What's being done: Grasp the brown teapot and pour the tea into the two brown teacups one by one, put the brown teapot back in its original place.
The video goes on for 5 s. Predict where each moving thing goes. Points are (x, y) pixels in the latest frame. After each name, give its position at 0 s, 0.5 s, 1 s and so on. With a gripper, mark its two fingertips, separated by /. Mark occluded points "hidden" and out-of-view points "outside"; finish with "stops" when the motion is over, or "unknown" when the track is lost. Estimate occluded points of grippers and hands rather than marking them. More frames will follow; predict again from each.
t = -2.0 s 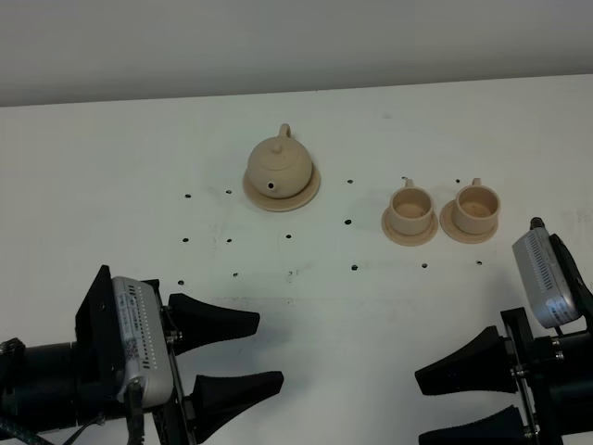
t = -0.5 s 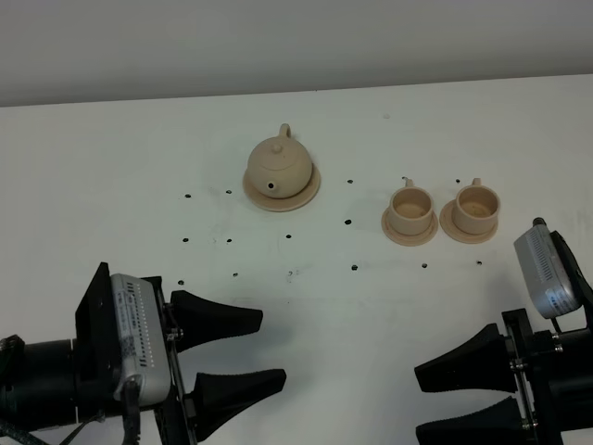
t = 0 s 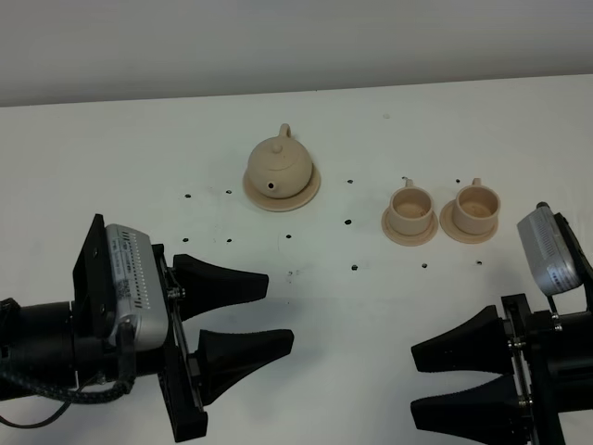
left gripper: (268, 286)/(293, 340) (246, 256)/(278, 300) (218, 224)/(258, 257) (180, 193)/(227, 215) (149, 174)/(200, 191) (126, 167)/(178, 181) (119, 166)/(172, 178) (120, 164)/(174, 175) (158, 159)/(207, 172) (195, 153)/(241, 168) (215, 160)/(255, 177)
right gripper: (413, 358)/(412, 413) (452, 291)/(431, 333) (490, 236)/(451, 263) (529, 223)/(482, 238) (569, 199)/(516, 208) (591, 171)/(536, 178) outside outside outside outside outside

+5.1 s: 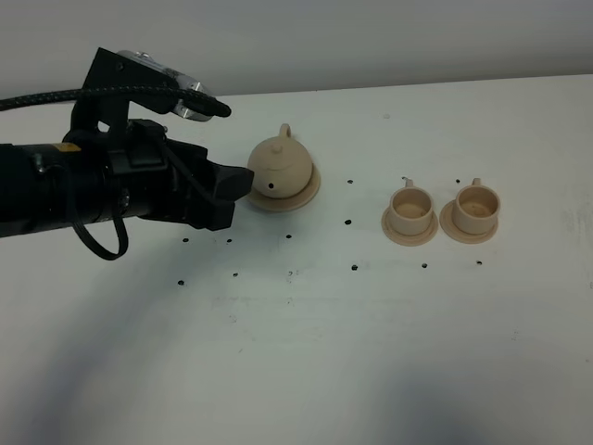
left gripper: (215, 164)/(253, 181) (208, 167)/(244, 183) (208, 166)/(245, 182) (216, 151)/(245, 164) (225, 136)/(246, 147) (234, 122)/(249, 131) (245, 112)/(261, 117) (256, 101)/(273, 104) (259, 111)/(277, 111) (273, 129)/(288, 125) (280, 135)/(293, 129)

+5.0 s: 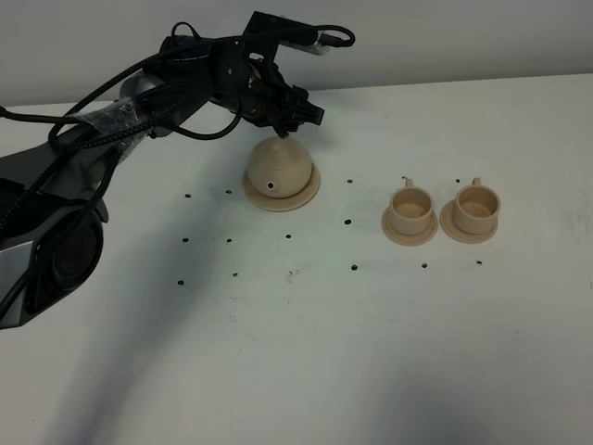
brown teapot: (280, 165) (280, 165) (280, 165) (280, 165) (279, 165) (276, 163) (274, 162) (269, 164) (267, 167) stops
left gripper: (281, 135)/(293, 129) (270, 132)/(281, 128) (271, 132)/(282, 128) (274, 141)/(286, 140) (271, 140)/(282, 140) (263, 136)/(274, 136) (256, 135)/(267, 137) (242, 138)/(251, 140) (231, 145)/(241, 147) (228, 152)/(238, 154) (223, 162)/(233, 166)

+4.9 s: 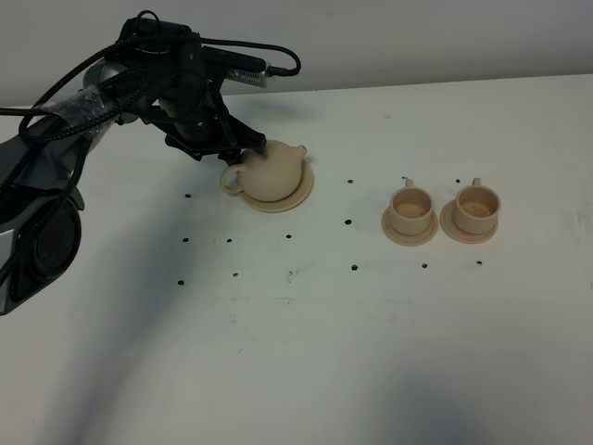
left gripper: (224, 161)/(234, 164) (215, 167)/(226, 173) (200, 166)/(212, 175) (208, 151)/(224, 164) (218, 147)/(237, 159) (200, 185)/(217, 199) (185, 185)/(200, 198) (202, 181)/(217, 193) (219, 176)/(234, 187) (222, 181)/(237, 193) (223, 183)/(237, 194)

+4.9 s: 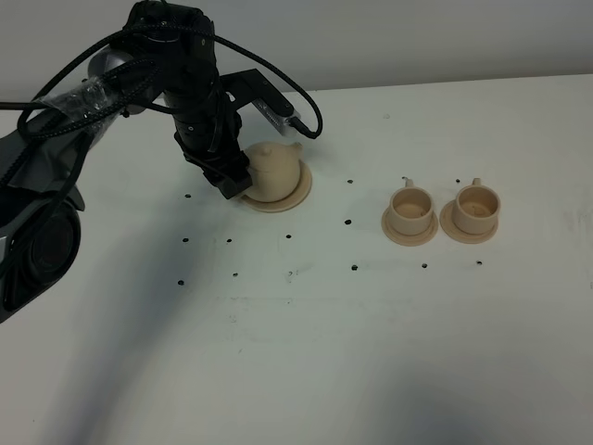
brown teapot: (265, 172) (265, 172) (265, 172) (265, 172) (266, 172) (267, 171) (268, 171) (270, 170) (271, 170) (274, 163) (290, 151)
left gripper: (223, 183)/(237, 194) (223, 183)/(237, 194) (225, 181)/(239, 192) (228, 177)/(243, 189) (230, 177)/(244, 188) (230, 180)/(243, 189) (231, 183)/(242, 190) (233, 183)/(242, 189) (233, 183)/(242, 189) (234, 175)/(243, 182) (248, 164)/(257, 171)

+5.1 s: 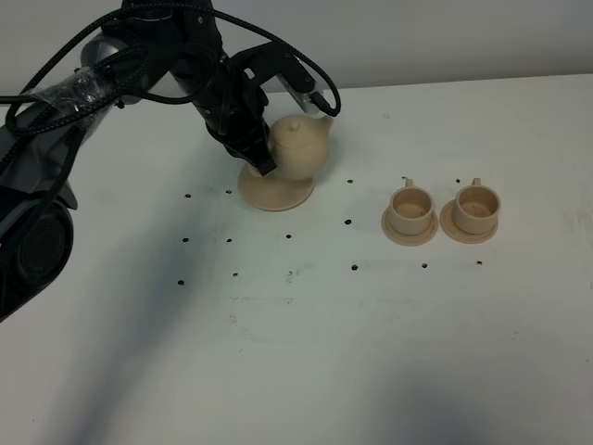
brown teapot: (296, 147) (365, 162) (389, 159) (406, 134) (435, 124) (449, 124) (455, 126) (457, 128) (452, 137) (447, 147) (449, 152)
left gripper: (253, 161)/(261, 168) (322, 171)/(330, 178) (347, 164)/(355, 172) (365, 139)/(373, 149) (397, 121)/(400, 132) (410, 111)/(411, 121) (420, 106)/(417, 116) (426, 104)/(421, 114) (425, 110)/(419, 119) (424, 119)/(417, 128) (427, 123)/(420, 132)

